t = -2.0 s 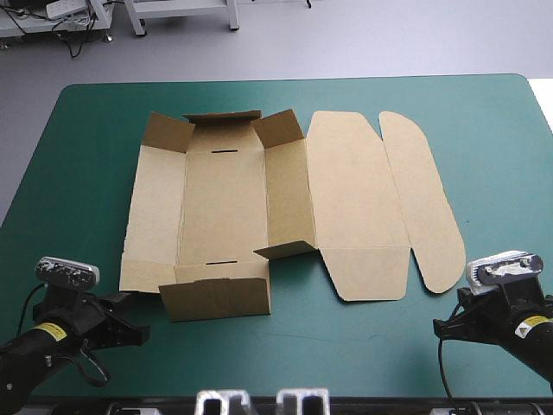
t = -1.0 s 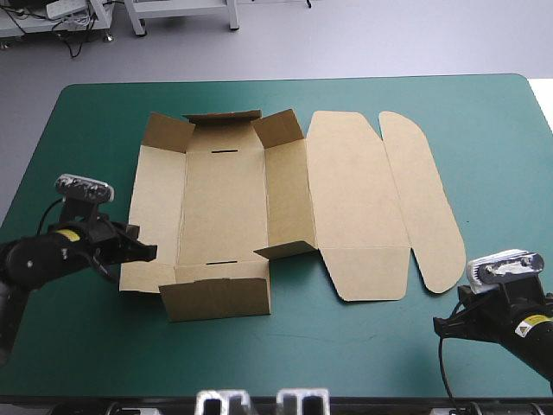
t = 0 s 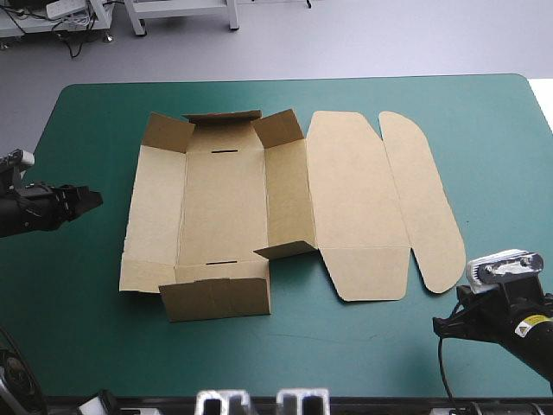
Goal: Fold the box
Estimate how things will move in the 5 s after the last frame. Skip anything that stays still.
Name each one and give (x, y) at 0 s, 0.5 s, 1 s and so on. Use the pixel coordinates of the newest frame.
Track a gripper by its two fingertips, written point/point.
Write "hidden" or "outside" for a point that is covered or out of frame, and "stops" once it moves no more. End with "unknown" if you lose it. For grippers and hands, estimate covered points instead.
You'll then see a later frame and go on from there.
brown cardboard box: (287, 211) (287, 211) (288, 211) (290, 210) (295, 208) (304, 208) (320, 229) (324, 253) (325, 257) (325, 270) (327, 272)
left gripper: (98, 194)/(103, 201) (126, 219)/(126, 229) (143, 228)/(138, 241) (157, 229)/(153, 237) (165, 219)/(163, 224) (175, 197)/(173, 202) (207, 165)/(204, 170) (239, 140)/(236, 144) (254, 142)/(252, 137) (251, 161)/(250, 156) (250, 162)/(248, 157)
right gripper: (450, 313)/(459, 290) (450, 313)/(459, 290) (450, 314)/(459, 290) (450, 314)/(459, 290) (450, 314)/(459, 290) (450, 313)/(459, 289) (451, 306)/(460, 279) (453, 297)/(462, 267) (460, 261)/(473, 227) (458, 216)/(471, 186) (446, 142)/(457, 123)

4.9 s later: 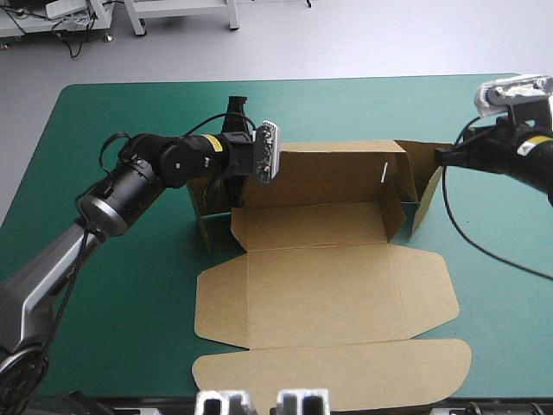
left gripper: (250, 163)/(248, 157) (249, 159)/(247, 154) (249, 161)/(247, 156) (250, 161)/(248, 156) (251, 161)/(250, 155) (251, 161)/(250, 156) (252, 165)/(251, 160) (256, 168)/(254, 163) (261, 169)/(259, 164) (266, 170)/(264, 165) (271, 171)/(269, 166)
right gripper: (452, 152)/(465, 131) (423, 106)/(429, 91) (416, 138)/(422, 124) (413, 157)/(419, 143) (410, 169)/(417, 153) (405, 181)/(411, 164) (396, 201)/(400, 181) (394, 225)/(398, 199) (396, 228)/(396, 203) (398, 231)/(393, 207) (398, 227)/(392, 202)

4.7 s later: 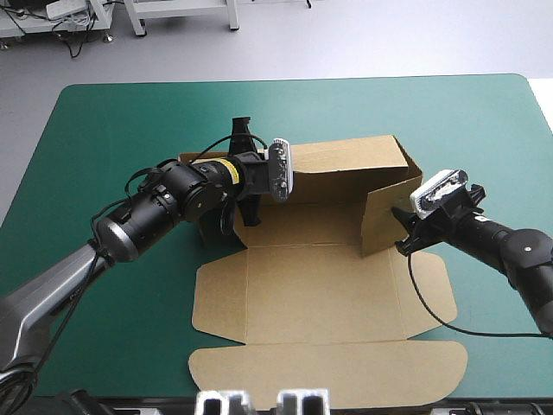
brown cardboard box: (322, 273) (330, 270) (338, 267) (341, 266) (342, 267) (342, 267) (341, 268) (343, 270) (348, 269) (349, 254) (348, 240)
left gripper: (268, 170)/(266, 165) (273, 172)/(271, 167) (278, 173)/(275, 168) (280, 174)/(278, 169) (285, 191)/(278, 165) (293, 222)/(279, 159) (290, 215)/(278, 156) (246, 180)/(244, 136) (205, 163)/(194, 124) (201, 166)/(190, 128) (198, 175)/(191, 139)
right gripper: (399, 233)/(392, 208) (396, 224)/(392, 198) (393, 215)/(391, 188) (396, 211)/(395, 182) (400, 211)/(400, 182) (400, 211)/(401, 182) (399, 211)/(400, 182) (402, 208)/(404, 183) (407, 193)/(416, 176) (399, 159)/(410, 148) (399, 153)/(415, 148)

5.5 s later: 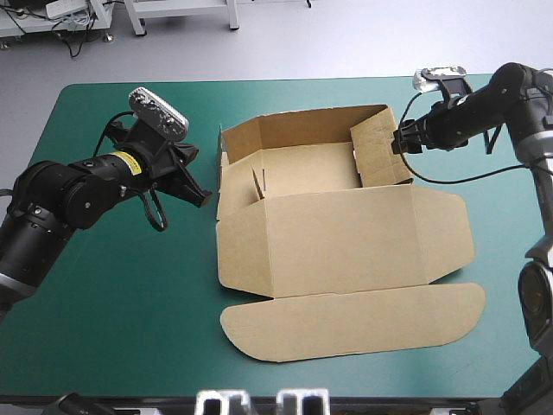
brown cardboard box: (347, 235) (347, 234) (348, 227) (376, 199) (380, 195) (342, 193) (345, 202) (350, 211) (361, 215) (359, 213) (355, 206)
left gripper: (202, 184)/(198, 150) (204, 192)/(200, 160) (203, 193)/(200, 163) (163, 172)/(146, 141) (139, 187)/(123, 161) (165, 209)/(158, 190) (183, 188)/(181, 183) (199, 163)/(201, 172) (211, 159)/(214, 167) (215, 154)/(219, 165) (222, 141)/(232, 153)
right gripper: (397, 151)/(416, 150) (375, 166)/(400, 166) (383, 152)/(392, 151) (421, 107)/(429, 104) (432, 113)/(442, 109) (413, 107)/(424, 104) (406, 115)/(417, 111) (399, 124)/(409, 119) (398, 125)/(409, 121) (398, 124)/(408, 119) (396, 118)/(406, 114)

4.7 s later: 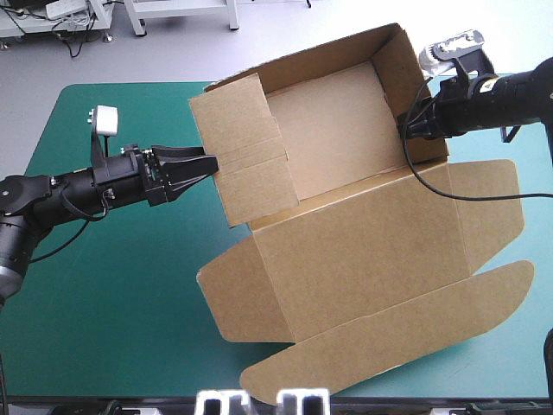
brown cardboard box: (359, 212) (353, 203) (320, 198) (296, 197) (304, 223) (310, 247) (310, 251) (303, 263) (306, 269) (307, 264) (308, 262)
left gripper: (213, 150)/(218, 163) (229, 134)/(241, 146) (205, 133)/(224, 142) (185, 135)/(205, 141) (199, 150)/(213, 156) (220, 164)/(230, 169) (230, 167)/(240, 170) (232, 173)/(242, 176) (225, 178)/(254, 190) (215, 166)/(246, 177) (198, 142)/(223, 160)
right gripper: (397, 123)/(408, 118) (395, 115)/(405, 112) (360, 114)/(370, 111) (333, 114)/(342, 110) (346, 139)/(355, 136) (360, 168)/(369, 166) (363, 181)/(372, 179) (364, 194)/(372, 192) (359, 200)/(386, 194) (354, 184)/(389, 177) (358, 166)/(394, 158)

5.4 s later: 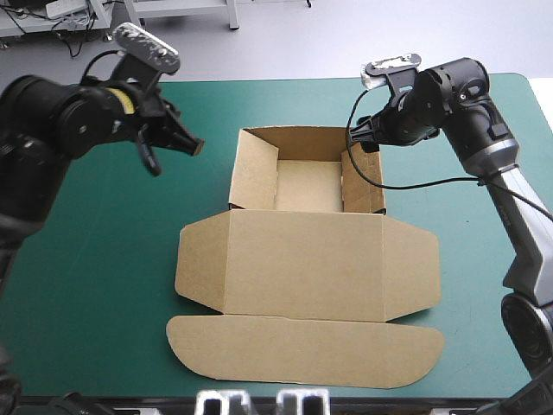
brown cardboard box: (308, 262) (308, 262) (307, 262) (338, 254) (390, 239) (441, 223) (463, 224) (467, 229) stops
left gripper: (179, 112)/(192, 143) (132, 200)/(143, 237) (124, 255)/(133, 294) (120, 265)/(130, 305) (120, 265)/(130, 305) (117, 263)/(127, 303) (114, 262)/(125, 302) (115, 263)/(126, 302) (120, 265)/(130, 305) (126, 268)/(134, 308) (130, 271)/(137, 310)
right gripper: (367, 151)/(401, 142) (361, 163)/(394, 154) (360, 177)/(381, 172) (398, 178)/(410, 176) (459, 170)/(468, 169) (526, 176)/(534, 176) (551, 183)/(551, 185) (541, 179)/(541, 183) (484, 146)/(484, 144) (427, 114)/(427, 105) (382, 88)/(382, 75)

